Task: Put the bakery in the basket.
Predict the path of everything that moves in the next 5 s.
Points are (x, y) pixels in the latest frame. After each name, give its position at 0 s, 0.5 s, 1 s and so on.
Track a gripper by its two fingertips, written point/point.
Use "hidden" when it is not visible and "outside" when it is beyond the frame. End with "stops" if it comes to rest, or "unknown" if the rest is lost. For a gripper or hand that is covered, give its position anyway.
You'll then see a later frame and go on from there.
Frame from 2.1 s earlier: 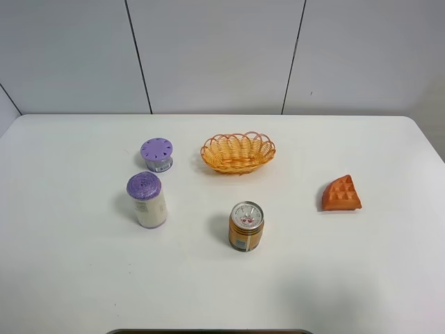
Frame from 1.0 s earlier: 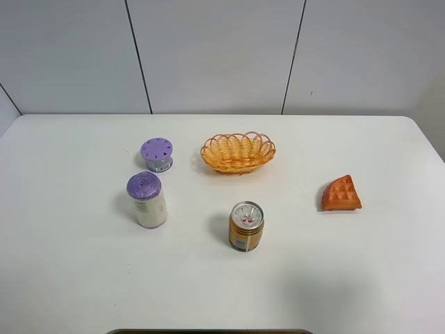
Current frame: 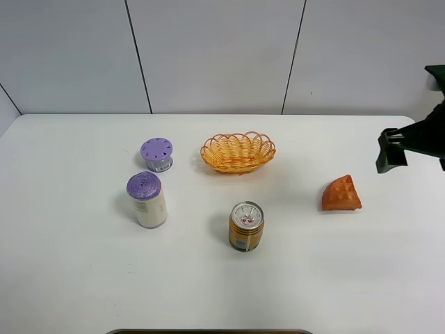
orange-brown waffle wedge: (341, 195) (341, 195) (341, 195) (341, 195) (341, 195) (341, 195) (342, 195) (343, 186) (344, 176) (324, 154) (277, 120)
black robot gripper: (380, 173)/(444, 171) (338, 169)/(389, 171) (320, 184)/(365, 185) (318, 192)/(362, 192) (315, 200)/(358, 199) (316, 201)/(357, 199) (321, 201)/(356, 198) (322, 192)/(357, 189) (323, 181)/(359, 179) (303, 159)/(340, 156) (258, 122)/(293, 119)

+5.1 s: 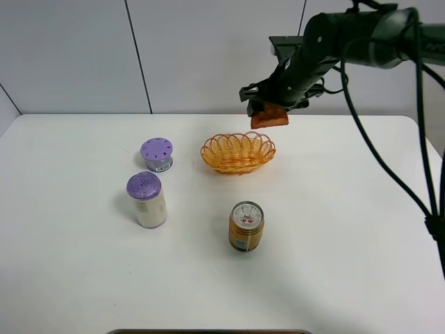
orange-brown waffle wedge: (269, 114) (258, 131) (247, 148) stops
black robot gripper: (250, 116)/(285, 113) (241, 133)/(274, 129) (231, 149)/(263, 146) (224, 156)/(264, 151) (221, 144)/(261, 139) (244, 121)/(292, 112) (298, 51)/(366, 42) (361, 115)/(441, 106) outside outside outside

